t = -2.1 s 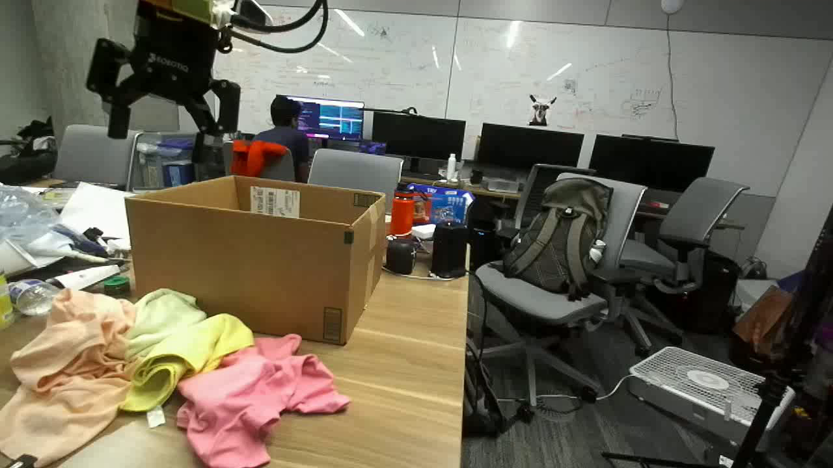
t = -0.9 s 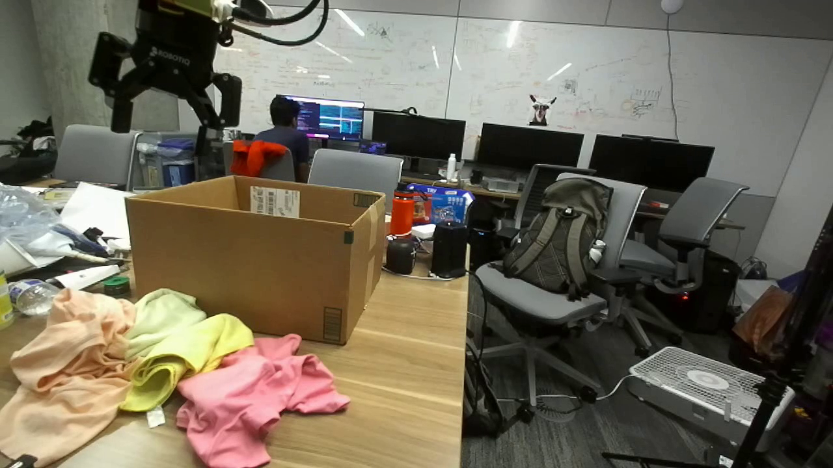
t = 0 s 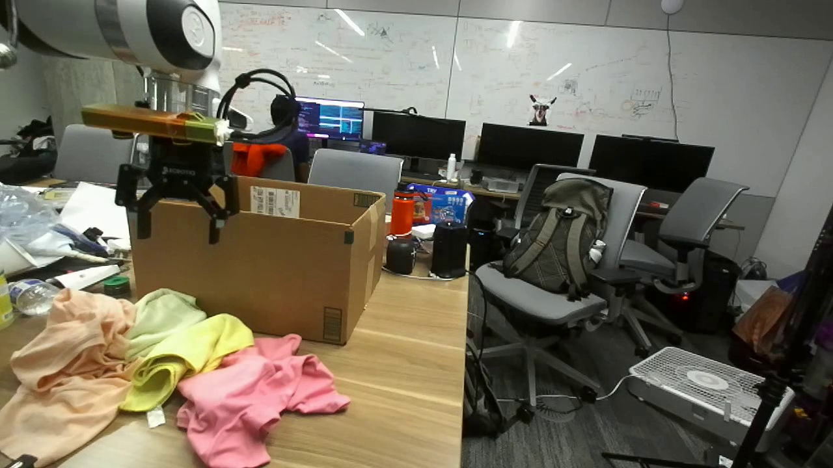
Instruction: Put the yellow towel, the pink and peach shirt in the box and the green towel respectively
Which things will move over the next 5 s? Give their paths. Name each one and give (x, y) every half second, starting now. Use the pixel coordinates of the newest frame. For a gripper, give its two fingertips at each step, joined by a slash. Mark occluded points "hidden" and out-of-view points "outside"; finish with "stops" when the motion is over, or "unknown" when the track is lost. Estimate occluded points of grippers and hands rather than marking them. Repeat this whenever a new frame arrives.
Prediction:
gripper: (211, 243)/(147, 239) (230, 259)/(175, 254) (224, 277)/(172, 269) (175, 300)/(118, 290) (164, 321)/(105, 311) (163, 345)/(104, 335) (174, 359)/(116, 350) (176, 356)/(119, 348) (183, 352)/(126, 345) (202, 372)/(146, 366) (191, 370)/(165, 368)

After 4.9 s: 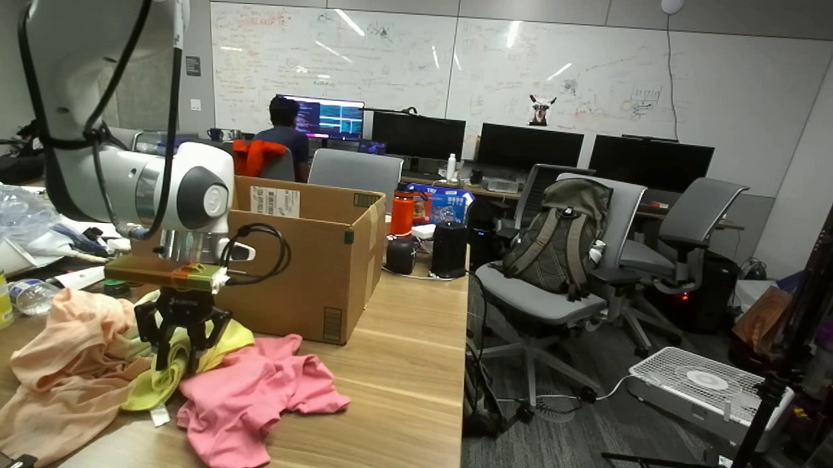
yellow towel: (186, 361) (199, 350) (232, 304) (255, 229) (278, 154) (286, 144) (292, 173) (295, 214) hidden hidden hidden
gripper: (193, 371)/(162, 368) (192, 352)/(186, 352) (220, 294)/(215, 293) (241, 221)/(236, 220) (266, 130)/(261, 130) (272, 129)/(268, 129) (280, 161)/(276, 162) (290, 162)/(276, 164) (305, 160)/(268, 167) (292, 162)/(251, 169) (268, 160)/(222, 165)

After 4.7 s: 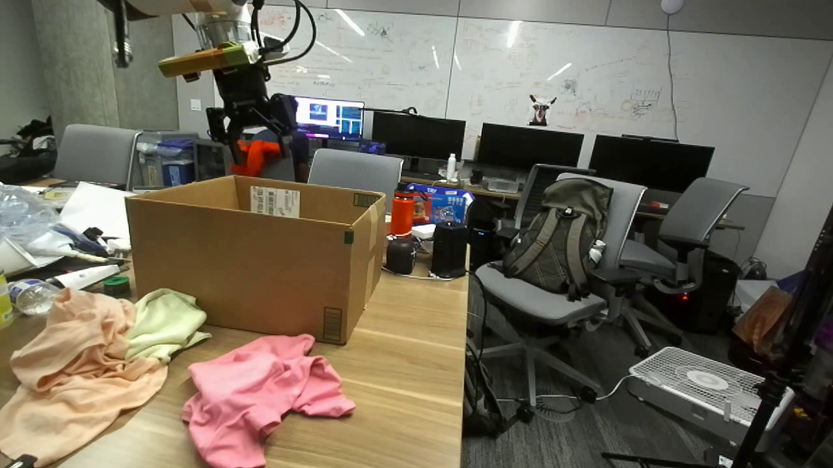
gripper: (285, 159)/(243, 166) (260, 168)/(213, 172) (236, 212)/(188, 211) (221, 254)/(177, 248) (218, 278)/(177, 269) (230, 290)/(192, 280) (229, 322)/(193, 307) (226, 338)/(192, 322) (239, 343)/(210, 323) (257, 338)/(231, 317) (250, 352)/(224, 330)

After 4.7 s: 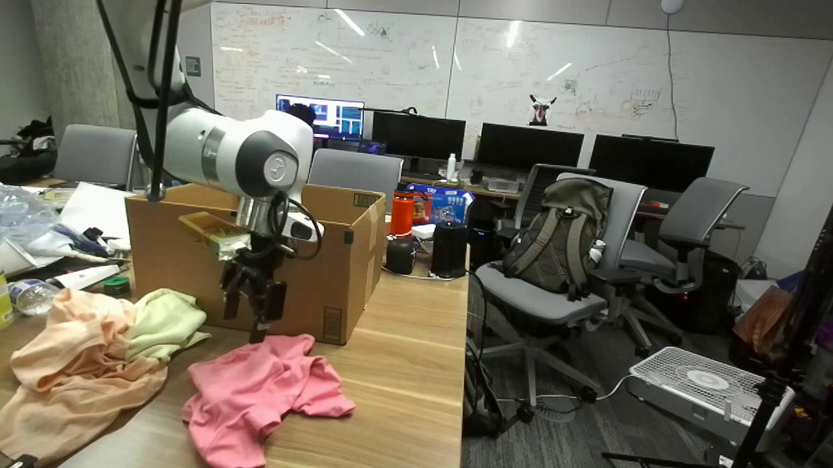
pink shirt: (259, 395) (258, 395) (258, 395) (257, 395) (259, 394) (262, 388) (264, 377) (269, 361) (275, 341) (278, 297) (277, 226)
gripper: (255, 342)/(229, 320) (245, 366)/(217, 343) (236, 392)/(204, 367) (229, 397)/(195, 373) (235, 402)/(203, 380) (229, 394)/(217, 385) (234, 370)/(231, 368) (242, 349)/(239, 347) (251, 327)/(249, 325) (257, 253)/(254, 252) (248, 173)/(244, 172)

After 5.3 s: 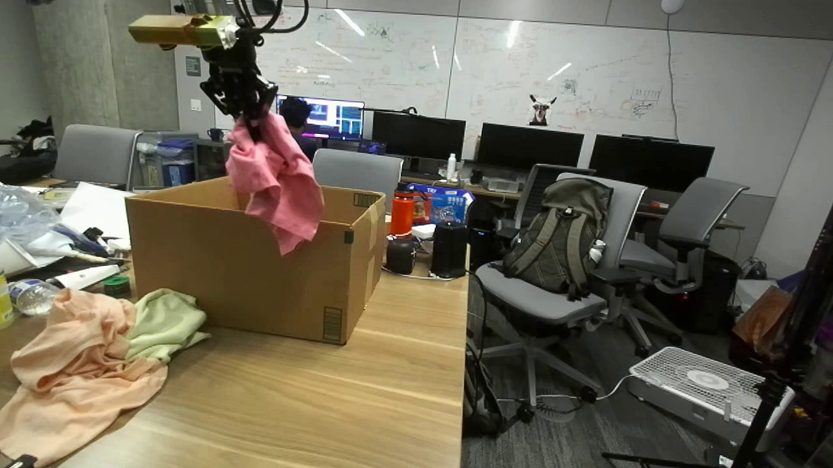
pink shirt: (276, 179) (256, 206) (238, 229) hidden hidden hidden hidden hidden hidden hidden hidden
gripper: (255, 140)/(252, 140) (257, 121)/(253, 121) (262, 126)/(239, 126) (274, 134)/(231, 136) (250, 154)/(203, 153) (216, 176)/(162, 172) (173, 212)/(112, 204) (146, 239)/(77, 231) (128, 259)/(55, 251) (102, 276)/(24, 270) (84, 284)/(3, 278)

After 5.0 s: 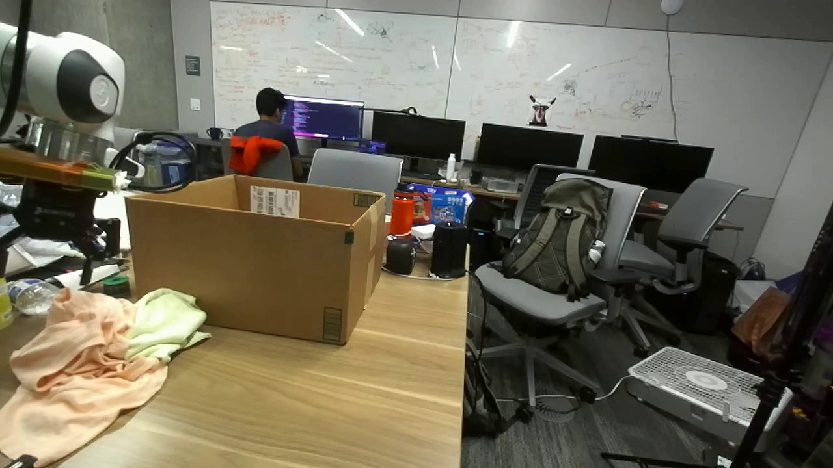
peach shirt: (77, 376) (77, 376) (77, 376) (77, 376) (77, 377) (79, 376) (81, 375) (95, 364) (128, 332) (171, 288) (196, 235)
gripper: (84, 284)/(3, 278) (46, 324)/outside (45, 337)/outside (110, 324)/(38, 328) (121, 329)/(52, 333) (110, 333)/(63, 336) (115, 326)/(109, 326) (156, 282)/(153, 282) (177, 234)/(174, 233) (191, 180)/(188, 180) (217, 125)/(214, 125)

